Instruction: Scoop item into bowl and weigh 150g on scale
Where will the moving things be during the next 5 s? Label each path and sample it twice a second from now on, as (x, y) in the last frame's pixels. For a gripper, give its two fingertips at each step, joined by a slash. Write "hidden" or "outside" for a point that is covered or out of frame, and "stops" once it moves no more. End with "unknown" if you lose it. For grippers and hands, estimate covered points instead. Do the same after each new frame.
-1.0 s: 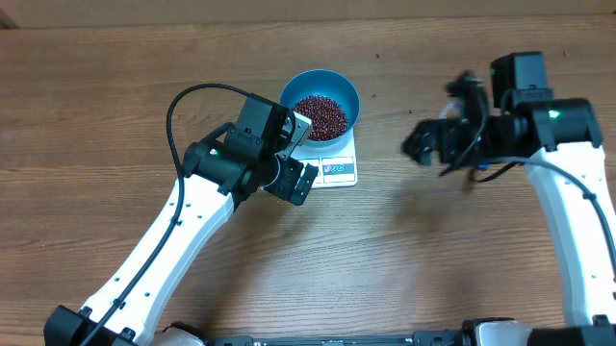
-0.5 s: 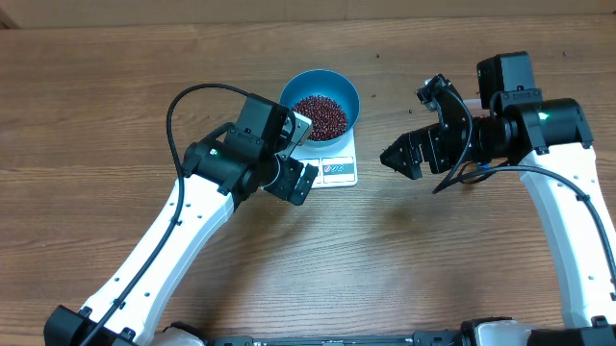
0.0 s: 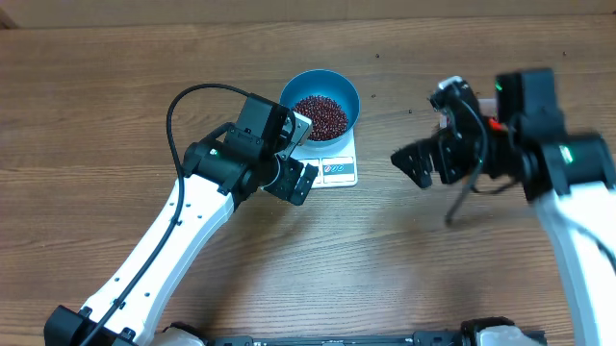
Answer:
robot's left gripper: (268, 158)/(311, 180) (268, 157)/(311, 180) (268, 158)/(311, 180) (268, 158)/(311, 180) (268, 158)/(311, 180) (252, 162)/(301, 191) (208, 208)/(256, 221) (215, 202)/(258, 216) stops
robot's right gripper: (396, 161)/(436, 138) (405, 228)/(450, 194) (397, 225)/(440, 195) (400, 221)/(444, 193) stops

